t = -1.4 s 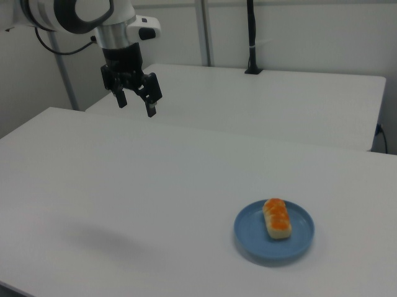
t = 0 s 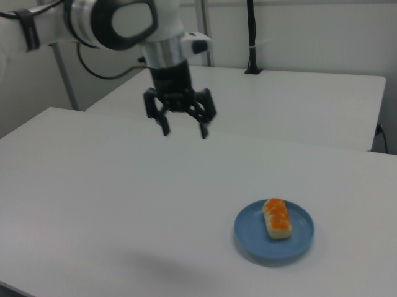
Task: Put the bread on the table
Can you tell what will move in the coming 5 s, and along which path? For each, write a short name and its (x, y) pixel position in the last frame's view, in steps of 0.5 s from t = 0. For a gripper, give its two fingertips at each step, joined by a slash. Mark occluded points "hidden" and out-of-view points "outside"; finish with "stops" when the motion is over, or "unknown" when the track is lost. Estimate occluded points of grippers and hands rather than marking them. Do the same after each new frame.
gripper: (203, 135)/(168, 133) (265, 181)/(229, 182) (294, 205)/(259, 206) (298, 221)/(264, 222) (294, 227)/(278, 227) (284, 211)/(270, 212) (206, 158)/(193, 157) (188, 157)/(174, 156) (236, 171)/(203, 168) (280, 201)/(247, 198) (300, 213)/(266, 212)

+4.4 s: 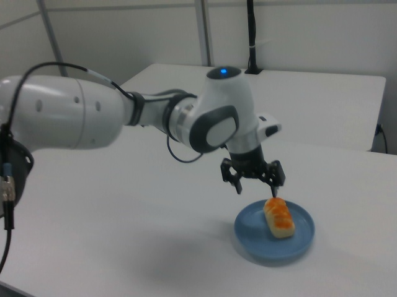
orange-topped bread: (279, 218) (279, 218) (280, 217) (283, 215) (248, 190) (198, 158) (183, 167) (169, 176) (158, 182) stops
gripper: (274, 195)/(241, 192) (298, 210)/(264, 209) (299, 223)/(269, 222) (288, 223)/(283, 223) (264, 195)/(259, 196) (190, 158)/(186, 158) (147, 161)/(144, 161) (153, 173)/(150, 172) (155, 187)/(151, 186) (160, 182)/(143, 176) (158, 146)/(141, 141)

